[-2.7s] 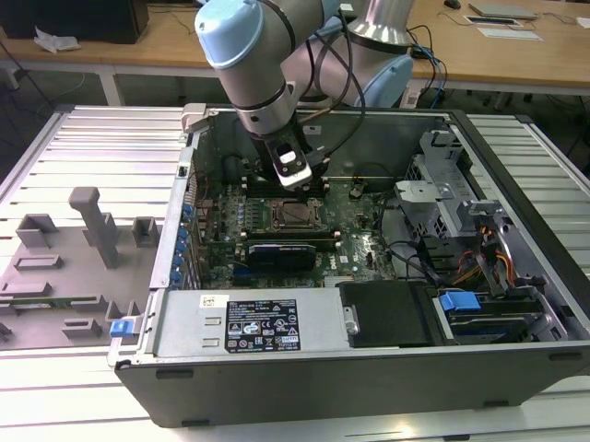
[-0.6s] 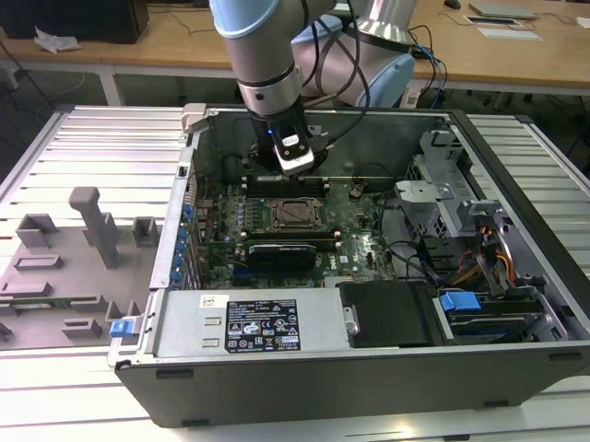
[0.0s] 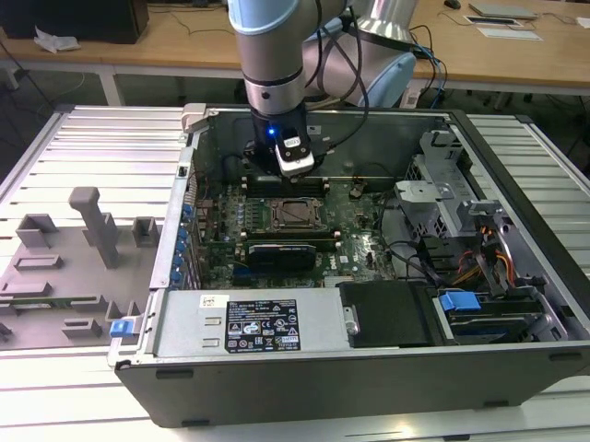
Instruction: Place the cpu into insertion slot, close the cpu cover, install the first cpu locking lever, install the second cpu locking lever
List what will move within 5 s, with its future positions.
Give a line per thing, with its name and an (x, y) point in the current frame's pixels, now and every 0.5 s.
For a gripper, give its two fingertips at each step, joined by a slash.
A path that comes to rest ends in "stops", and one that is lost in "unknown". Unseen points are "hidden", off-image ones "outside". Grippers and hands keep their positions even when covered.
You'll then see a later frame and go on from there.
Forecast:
gripper: (289, 190)/(289, 190) (287, 191)/(287, 191) (286, 195)/(286, 195) (282, 197)/(282, 197) (286, 197)/(286, 197) (295, 197)/(295, 197) (295, 199)/(295, 199) (295, 203)/(295, 203) stops

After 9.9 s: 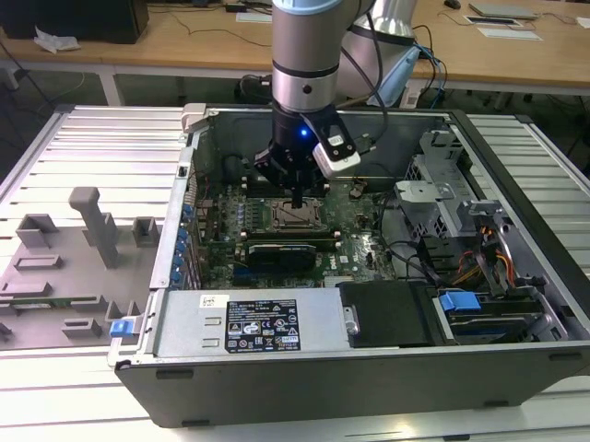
gripper: (297, 205)/(297, 205) (298, 211)/(297, 211) (298, 213)/(298, 213) (292, 213)/(291, 213) (291, 213)/(290, 213) (288, 215)/(288, 215) (287, 216)/(286, 216) (286, 217)/(286, 217) (286, 218)/(285, 218) stops

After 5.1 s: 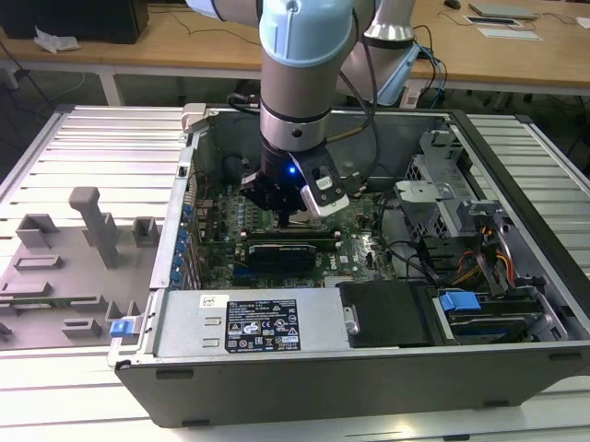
gripper: (284, 222)/(283, 222) (280, 223)/(279, 223) (276, 224)/(276, 224) (276, 224)/(276, 224) (275, 225)/(274, 225) (273, 227)/(272, 227) (272, 227)/(272, 227) (272, 227)/(272, 227) (270, 227)/(270, 227) stops

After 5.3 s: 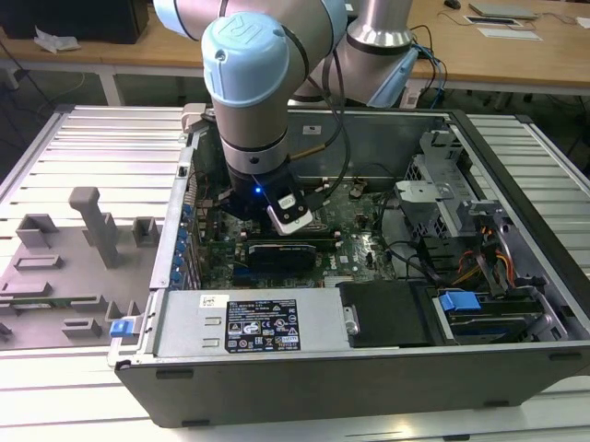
gripper: (267, 229)/(266, 229) (267, 227)/(266, 227) (267, 220)/(266, 220) (277, 220)/(277, 220) (290, 220)/(289, 220) (298, 220)/(298, 220) (300, 217)/(299, 217) (299, 212)/(298, 212) (299, 205)/(298, 205) stops

